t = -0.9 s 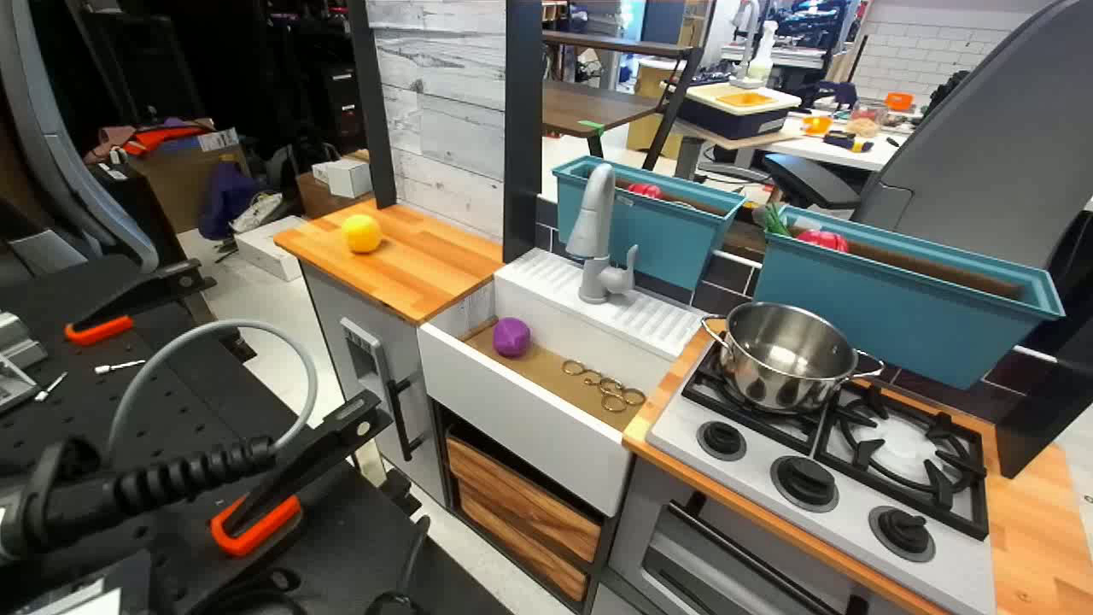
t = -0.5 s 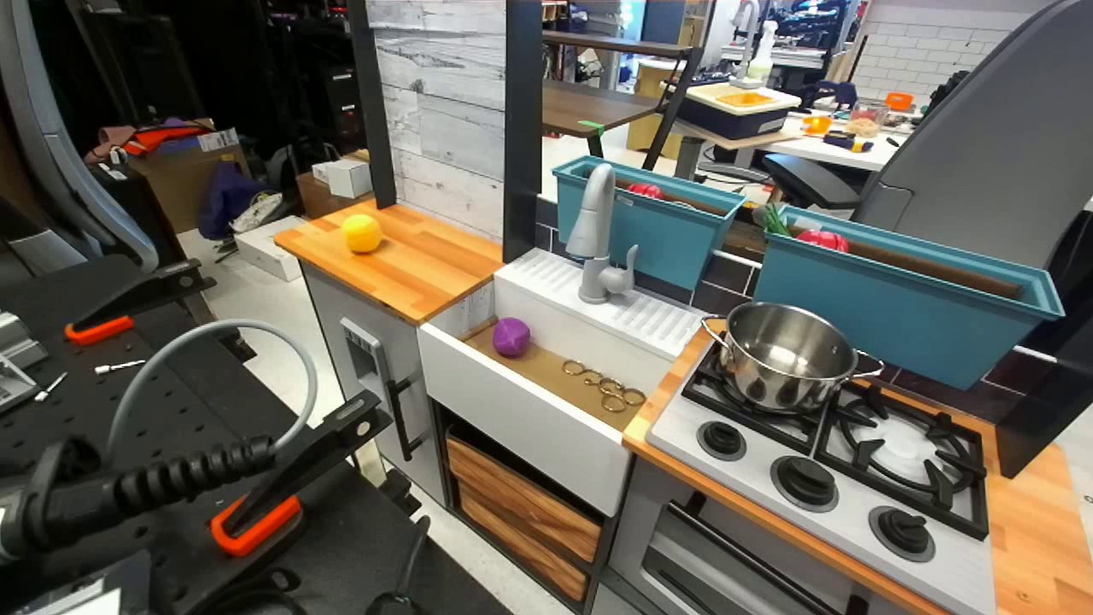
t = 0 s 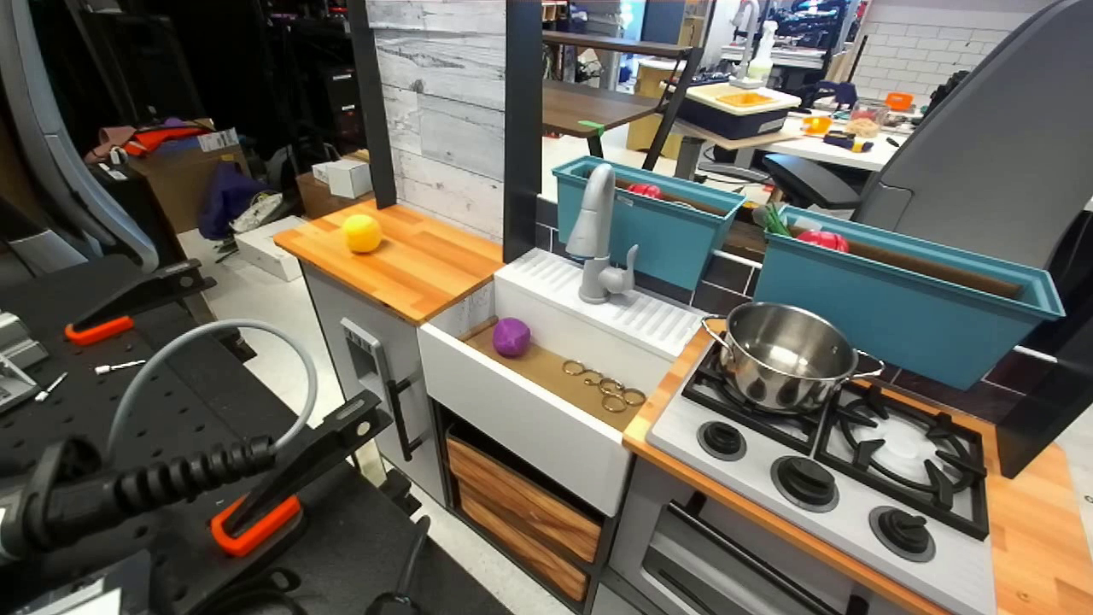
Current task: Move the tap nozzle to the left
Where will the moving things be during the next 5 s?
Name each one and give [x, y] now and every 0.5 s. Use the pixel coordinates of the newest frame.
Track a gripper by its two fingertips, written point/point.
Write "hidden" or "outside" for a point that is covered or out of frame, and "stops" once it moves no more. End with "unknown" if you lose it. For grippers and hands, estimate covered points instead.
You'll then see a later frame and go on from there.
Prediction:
gripper: outside [344, 44]/[307, 30] [470, 197]/[428, 177] [556, 255]/[521, 229] [580, 251]/[556, 226] [592, 259]/[573, 243] [596, 262]/[585, 253] [588, 266]/[575, 256] [588, 265]/[572, 256] [579, 263]/[563, 255] [565, 260]/[549, 252]

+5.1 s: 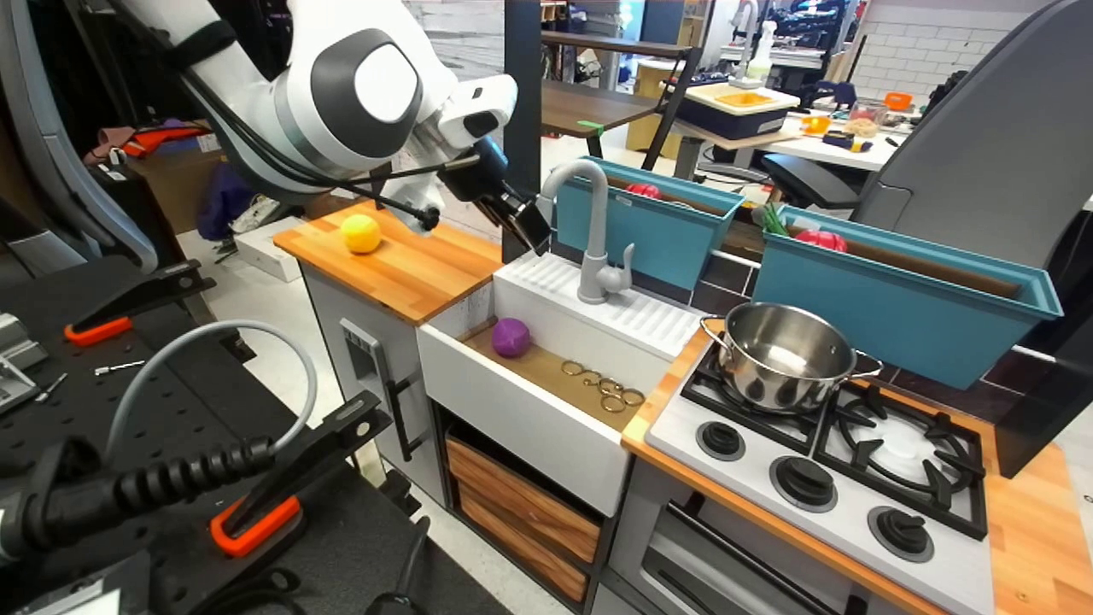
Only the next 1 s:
gripper: [544, 252]/[529, 244] [411, 221]/[396, 215] [377, 215]/[346, 199]

